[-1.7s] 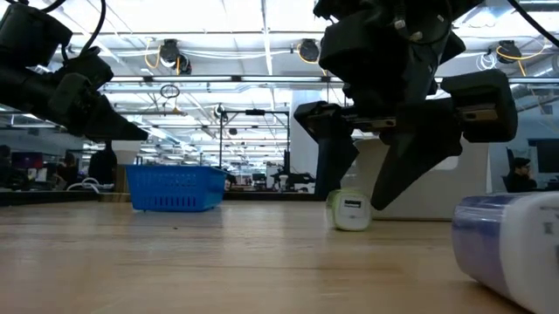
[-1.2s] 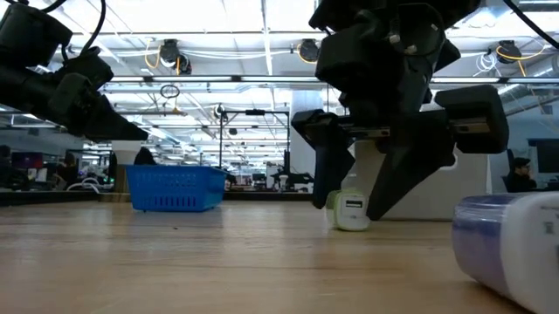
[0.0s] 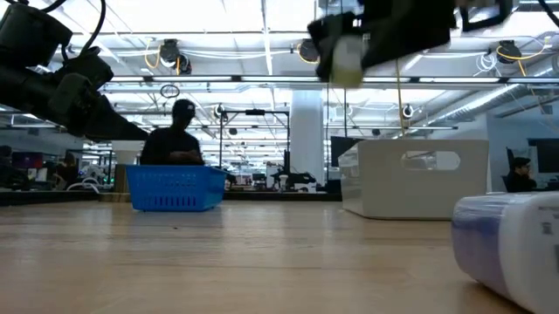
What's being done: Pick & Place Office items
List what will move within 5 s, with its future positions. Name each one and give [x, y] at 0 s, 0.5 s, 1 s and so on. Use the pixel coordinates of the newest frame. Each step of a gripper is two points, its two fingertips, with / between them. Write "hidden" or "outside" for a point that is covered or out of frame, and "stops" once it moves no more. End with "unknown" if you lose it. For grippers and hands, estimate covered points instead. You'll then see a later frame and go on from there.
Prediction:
green and white USB charger: [347, 63] [395, 16] [433, 46] [439, 73] [434, 76] hidden hidden hidden hidden hidden hidden
robot's right gripper: [349, 74]/[316, 79] outside [435, 44]/[415, 53] [440, 80]/[424, 85] [419, 83]/[405, 88] [384, 135]/[374, 133] [387, 173]/[376, 169] [390, 178]/[375, 172] [384, 121]/[370, 120] [419, 69]/[411, 73] [409, 94]/[408, 95]

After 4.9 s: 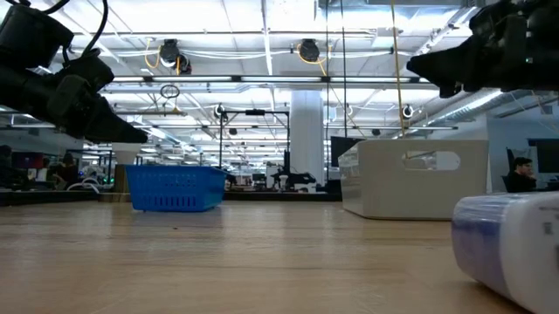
purple and white USB charger: [521, 249] [521, 249] [521, 249] [521, 249] [521, 249] [521, 249] [521, 249] [521, 249] [521, 249] [542, 249] [491, 24]
robot's right gripper: [411, 86]/[408, 88] [408, 116]/[408, 116] [394, 71]/[394, 71] [378, 67]/[378, 67] [367, 44]/[366, 44] [342, 20]/[316, 36] [399, 64]/[312, 80] outside/[414, 144] outside/[414, 228] outside/[455, 280] [523, 60]/[416, 81]

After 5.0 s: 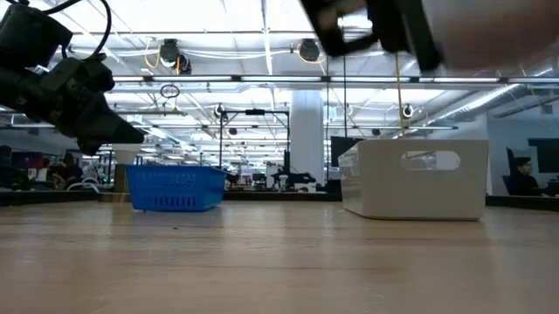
purple and white USB charger: [491, 24] [457, 15] [424, 5] [420, 42] [395, 93] hidden hidden hidden hidden hidden hidden
robot's left gripper: [142, 141]/[142, 139] [141, 141]/[140, 140] [141, 141]/[140, 139] [141, 141]/[140, 139] [142, 141]/[141, 140] [142, 141]/[141, 140] [142, 141]/[141, 140] [141, 141]/[141, 140] [142, 74]/[141, 74] [125, 45]/[125, 45] [124, 65]/[124, 65]
robot's right gripper: [523, 60]/[416, 81] outside [420, 7]/[408, 18] [421, 51]/[413, 60] [391, 107]/[387, 108] [392, 164]/[388, 162] [396, 175]/[390, 171] [372, 102]/[369, 107] [400, 42]/[398, 49] [415, 67]/[415, 68] [417, 69]/[417, 69]

